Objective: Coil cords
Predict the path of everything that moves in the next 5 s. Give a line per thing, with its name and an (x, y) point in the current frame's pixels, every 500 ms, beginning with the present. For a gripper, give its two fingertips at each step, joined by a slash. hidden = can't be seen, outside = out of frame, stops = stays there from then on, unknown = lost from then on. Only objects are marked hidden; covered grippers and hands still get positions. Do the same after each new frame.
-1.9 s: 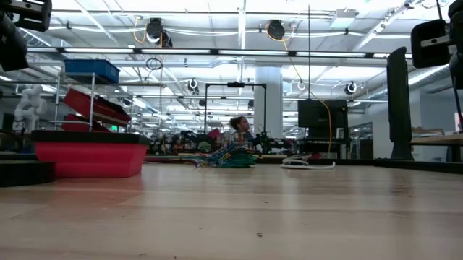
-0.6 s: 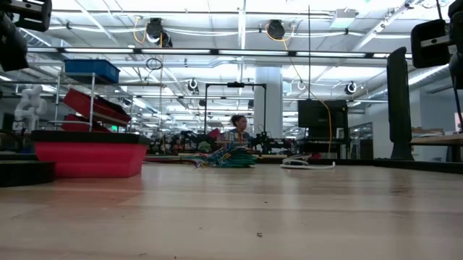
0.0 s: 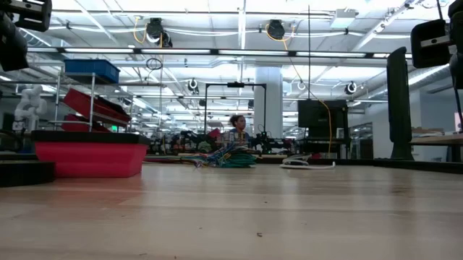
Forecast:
robot's right gripper: outside outside outside outside outside outside outside outside outside (355, 60)/(349, 70) outside

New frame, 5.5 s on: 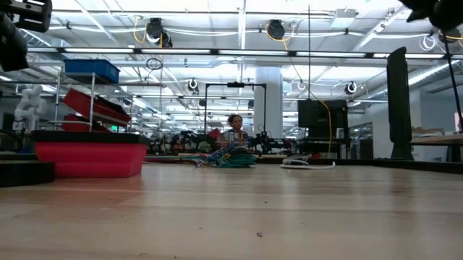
robot's left gripper: outside outside outside outside outside outside outside (162, 24)/(159, 18) (211, 73)/(210, 74) (239, 118)/(239, 124) (238, 145)/(237, 151)
robot's right gripper: outside outside/(315, 4) (342, 53)/(334, 64) outside/(307, 4) outside outside outside (283, 47)/(281, 50) (273, 102)/(270, 101) (285, 119)/(282, 118) (299, 141)/(297, 138)

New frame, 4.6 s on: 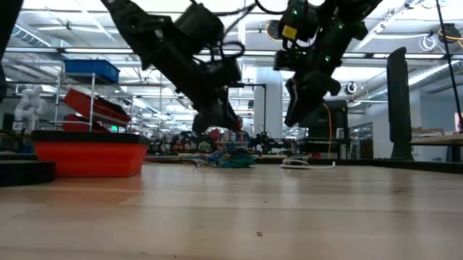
green coiled cord: (237, 159) (237, 159) (237, 159) (243, 157) (249, 155) (255, 130) (262, 71) (273, 26) (277, 17) (274, 22) (274, 21)
robot's left gripper: (239, 125)/(239, 131) (240, 144)/(240, 150) (242, 148)/(241, 155) (240, 152)/(240, 157) (246, 146)/(246, 146) (251, 126)/(251, 127) (254, 56)/(254, 56) (268, 13)/(268, 13) (268, 8)/(268, 8) (264, 18)/(265, 17) (265, 16)/(266, 16)
robot's right gripper: (290, 126)/(288, 124) (297, 141)/(295, 138) (289, 136)/(287, 133) (287, 135)/(286, 133) (288, 136)/(287, 133) (291, 131)/(290, 128) (285, 75)/(287, 81) (279, 53)/(279, 60) (263, 64)/(266, 67) stops

